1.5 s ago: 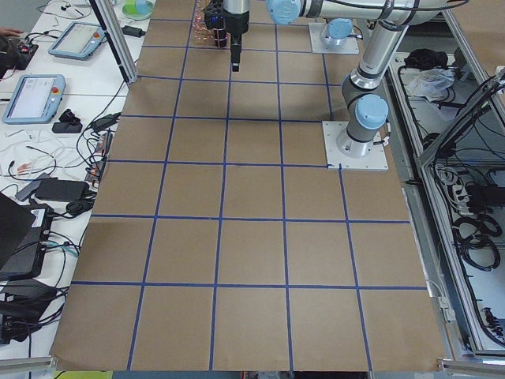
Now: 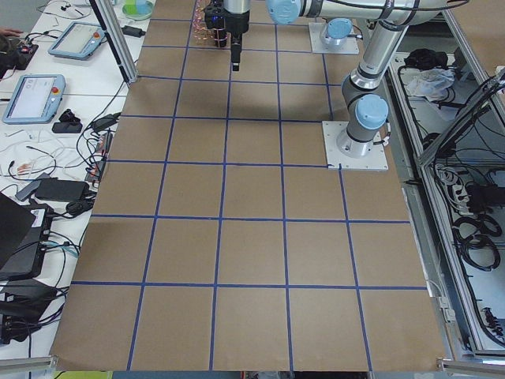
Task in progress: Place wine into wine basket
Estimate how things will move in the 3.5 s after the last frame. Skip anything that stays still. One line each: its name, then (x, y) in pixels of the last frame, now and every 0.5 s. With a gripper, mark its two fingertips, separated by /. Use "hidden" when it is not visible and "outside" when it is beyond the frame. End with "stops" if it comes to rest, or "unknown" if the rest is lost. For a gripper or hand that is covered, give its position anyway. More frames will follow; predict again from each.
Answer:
robot's left gripper: (236, 71)/(237, 56) (236, 71)/(237, 56) (236, 71)/(237, 56) (236, 71)/(237, 56) (238, 63)/(239, 47) (240, 57)/(242, 41) stops

